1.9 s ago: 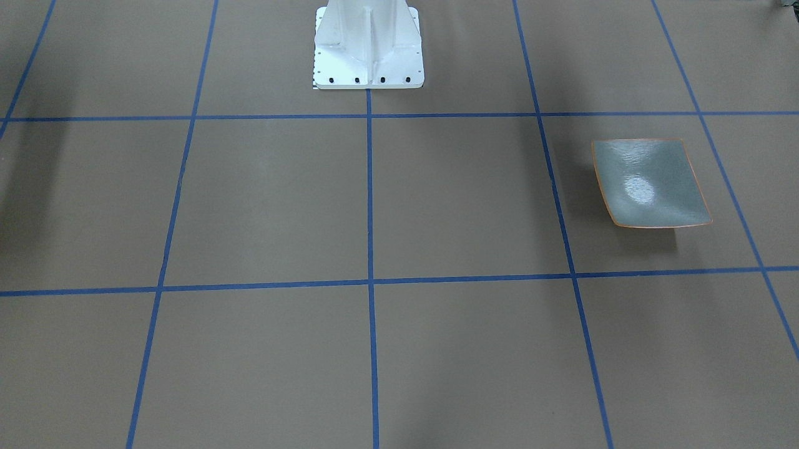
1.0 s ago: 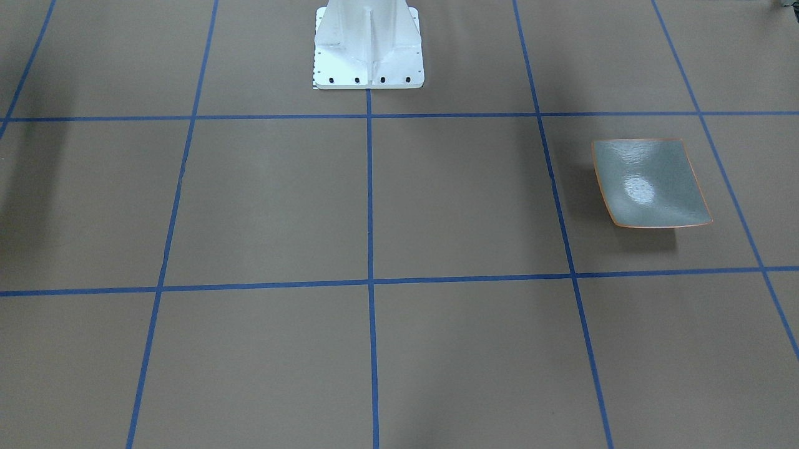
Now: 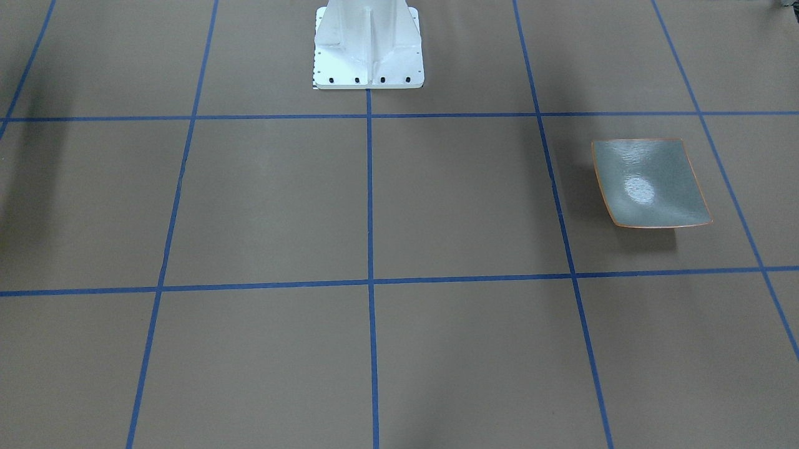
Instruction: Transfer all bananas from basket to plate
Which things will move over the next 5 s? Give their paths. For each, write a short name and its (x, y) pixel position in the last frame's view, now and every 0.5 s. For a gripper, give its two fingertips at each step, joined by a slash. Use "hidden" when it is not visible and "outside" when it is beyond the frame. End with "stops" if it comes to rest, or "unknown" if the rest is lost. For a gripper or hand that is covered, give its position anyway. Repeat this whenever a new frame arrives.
robot's right gripper: outside outside outside outside outside outside outside outside outside outside (107, 218)/(78, 235)

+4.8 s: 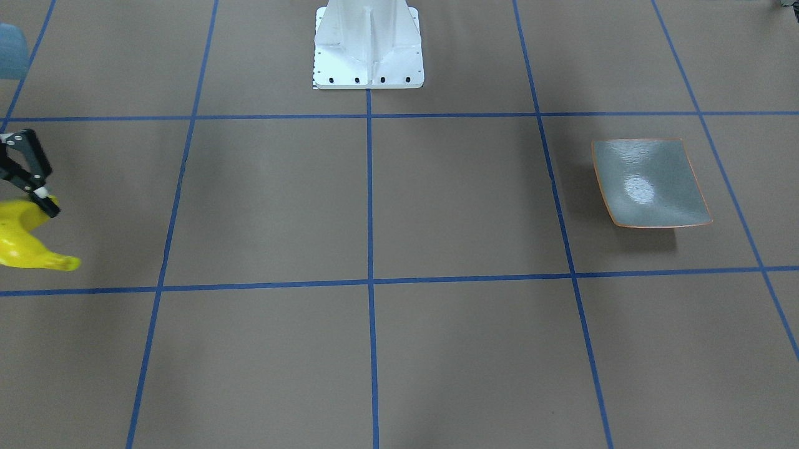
yellow banana: (25, 238) (147, 221) (269, 204) (318, 214) (347, 230) (376, 247) (412, 270) (436, 264) (451, 241) (465, 220) (468, 214)
robot's left gripper: outside outside (797, 158)/(763, 134) (673, 184)/(641, 173) (584, 175)/(545, 179) (558, 204)/(515, 216) (533, 206)/(490, 221) (522, 208)/(481, 228) (515, 206)/(474, 227) stops
robot's right gripper: (48, 217)/(16, 232) (202, 219)/(174, 233) (277, 192)/(249, 203) (304, 180)/(276, 188) (333, 190)/(304, 197) (362, 221)/(333, 228) (395, 259)/(364, 265) (419, 245)/(389, 250) (431, 225)/(403, 230) (439, 213)/(411, 218) (443, 205)/(416, 210)

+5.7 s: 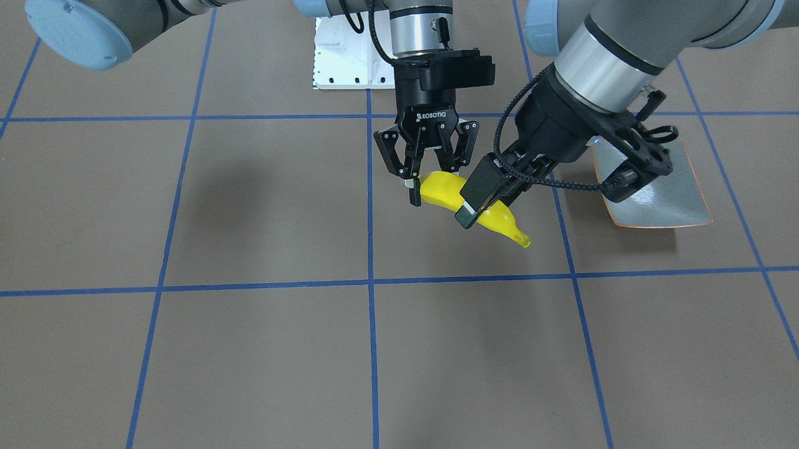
yellow banana: (473, 206) (470, 201) (467, 197) (473, 202) (516, 177) (561, 150) (602, 141) (640, 151) (678, 162) (668, 172) (657, 182)
robot's left gripper: (497, 206)/(463, 220) (487, 210)/(465, 219) (486, 209)/(465, 218) (489, 211)/(468, 220) (515, 187)/(496, 193) (562, 155)/(544, 157) (623, 144)/(603, 144) (667, 148)/(646, 148) (683, 165)/(661, 168) (673, 168)/(651, 171) (665, 181)/(640, 183)
robot's right gripper: (446, 202)/(418, 207) (444, 197)/(416, 202) (441, 187)/(406, 194) (430, 158)/(370, 175) (333, 200)/(267, 219) (191, 238)/(115, 263) (32, 252)/outside outside outside stops

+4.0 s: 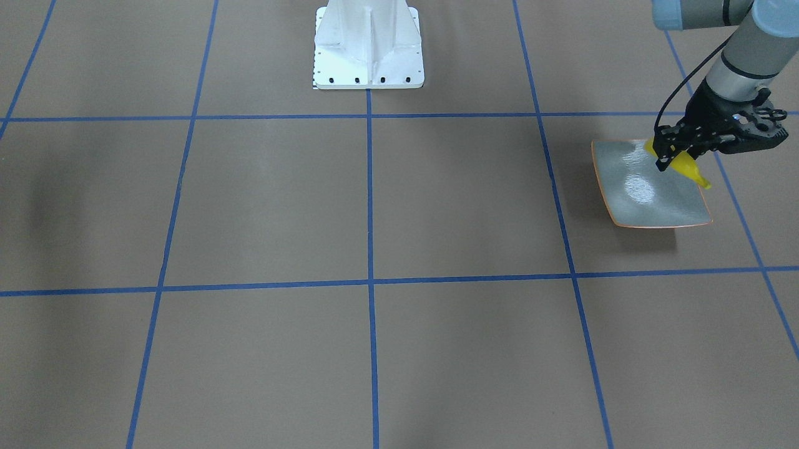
yellow banana: (679, 162) (668, 172) (657, 183) (646, 193) stops
robot's left gripper: (683, 165)/(661, 168) (673, 168)/(651, 171) (665, 181)/(640, 184) (669, 182)/(638, 184) (667, 174)/(619, 173) (657, 175)/(607, 173) stops

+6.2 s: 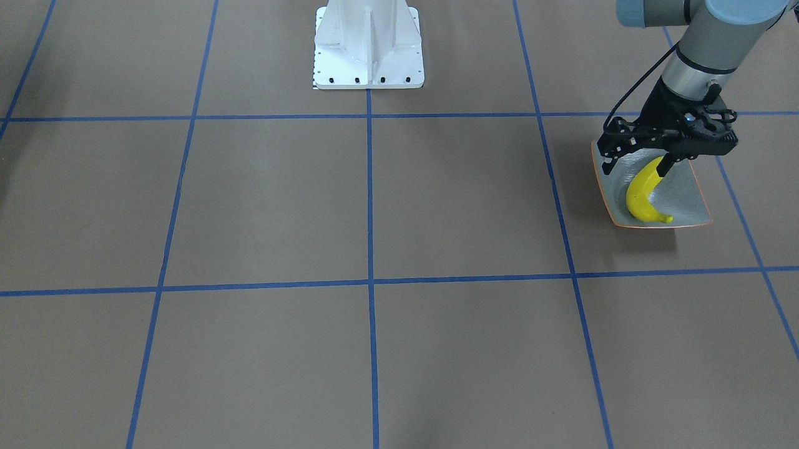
yellow banana: hidden hidden hidden hidden hidden hidden hidden (238, 220) (287, 203) (331, 187) (347, 181)
robot's left gripper: (657, 174)/(607, 171) (656, 174)/(606, 171) (657, 174)/(607, 171) (656, 173)/(606, 171) (655, 173)/(606, 170) (654, 173)/(604, 170) (648, 176)/(598, 173) (600, 187)/(549, 184) (539, 181)/(488, 168) (498, 182)/(449, 150) (453, 172)/(408, 131)
robot's right gripper: outside outside outside outside outside outside (91, 234)/(59, 247) (258, 215)/(229, 225) (324, 193)/(297, 199) (345, 193)/(321, 192) (375, 188)/(351, 179)

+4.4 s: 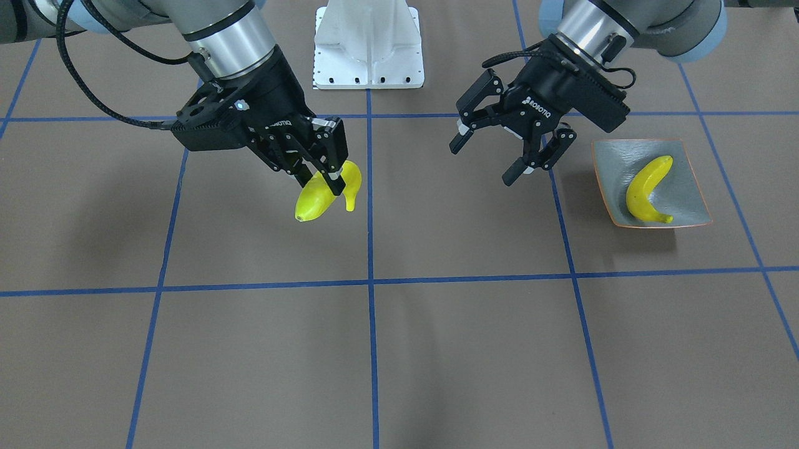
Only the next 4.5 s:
yellow banana: (328, 188) (344, 182) (360, 175) (369, 169) (370, 163) (371, 157) (372, 154) (374, 156) (415, 159) (456, 161)
robot's left gripper: (503, 181)/(454, 151) (458, 175)/(412, 135) (435, 161)/(392, 116) (416, 162)/(373, 119) (411, 161)/(370, 119) (408, 162)/(370, 125) (394, 154)/(374, 133) (394, 151)/(374, 131) (398, 154)/(379, 134) (448, 163)/(430, 147)
robot's right gripper: (340, 192)/(315, 191) (374, 189)/(350, 181) (375, 184)/(351, 175) (384, 175)/(359, 165) (383, 170)/(359, 160) (386, 161)/(362, 152) (389, 157)/(364, 148) (391, 154)/(357, 146) (387, 131)/(328, 124) (295, 168)/(235, 163)

